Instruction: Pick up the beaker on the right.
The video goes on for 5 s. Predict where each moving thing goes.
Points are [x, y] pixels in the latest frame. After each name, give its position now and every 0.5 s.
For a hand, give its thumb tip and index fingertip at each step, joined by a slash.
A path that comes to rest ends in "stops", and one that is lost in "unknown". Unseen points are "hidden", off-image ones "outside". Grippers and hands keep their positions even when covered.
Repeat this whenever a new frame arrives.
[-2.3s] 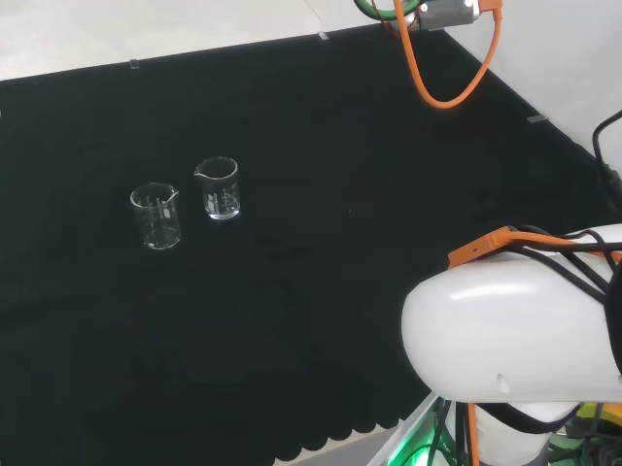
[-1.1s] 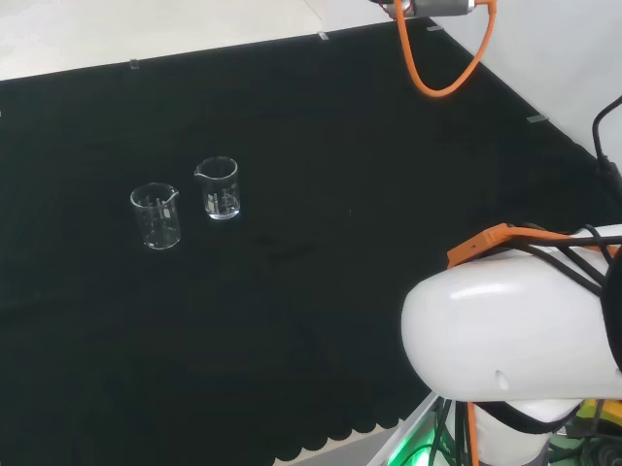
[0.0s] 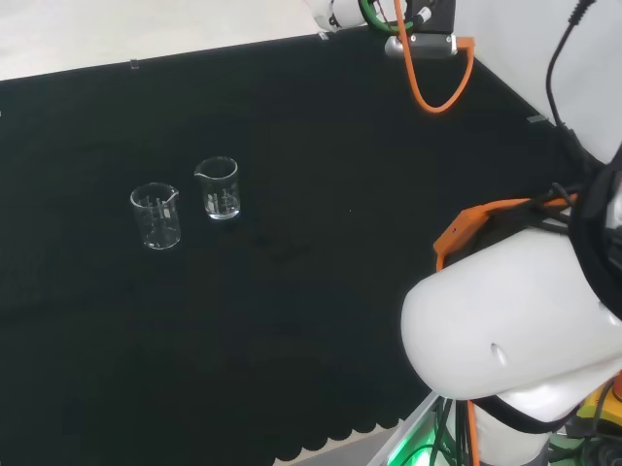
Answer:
black and white robot hand: [312, 12]/[325, 0] [306, 48]/[320, 1] [294, 82]/[300, 33] [283, 91]/[285, 44] [267, 112]/[264, 67] [262, 122]/[258, 83] [268, 134]/[262, 95] [270, 146]/[263, 107] [266, 157]/[259, 119] [259, 166]/[250, 128] [255, 174]/[245, 137]

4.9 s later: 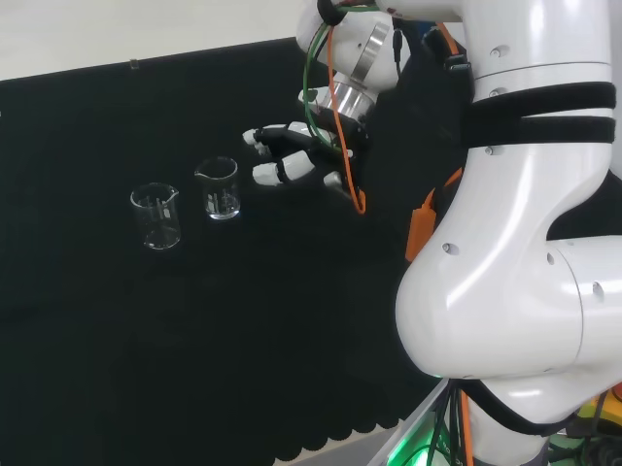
black and white robot hand: [256, 174]/[246, 137] [248, 176]/[239, 137] [243, 181]/[234, 141] [240, 185]/[232, 145] [237, 188]/[230, 147] [233, 189]/[226, 148] [226, 191]/[219, 149] [218, 192]/[212, 150] [211, 195]/[204, 154] [210, 197]/[203, 157] [209, 198]/[202, 160]

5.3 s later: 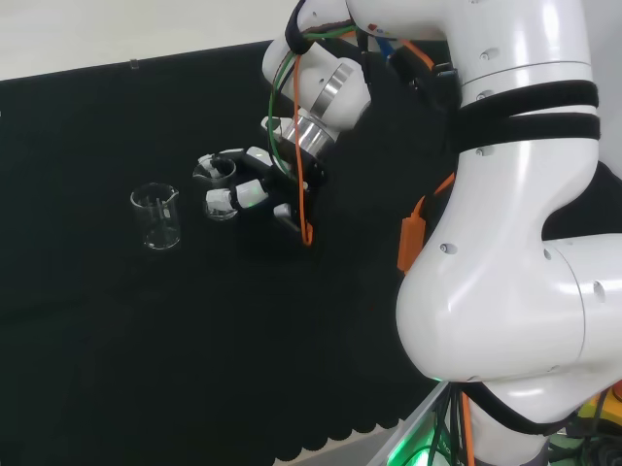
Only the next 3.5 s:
glass beaker with clear liquid: [219, 188] [218, 188] [218, 188] [218, 186] [219, 182] [221, 175] [224, 172] [228, 165]
black and white robot hand: [209, 199]/[201, 161] [208, 198]/[201, 164] [206, 197]/[201, 166] [205, 194]/[202, 164] [204, 189]/[203, 159] [206, 183]/[204, 153] [209, 181]/[206, 150] [213, 175]/[211, 144]

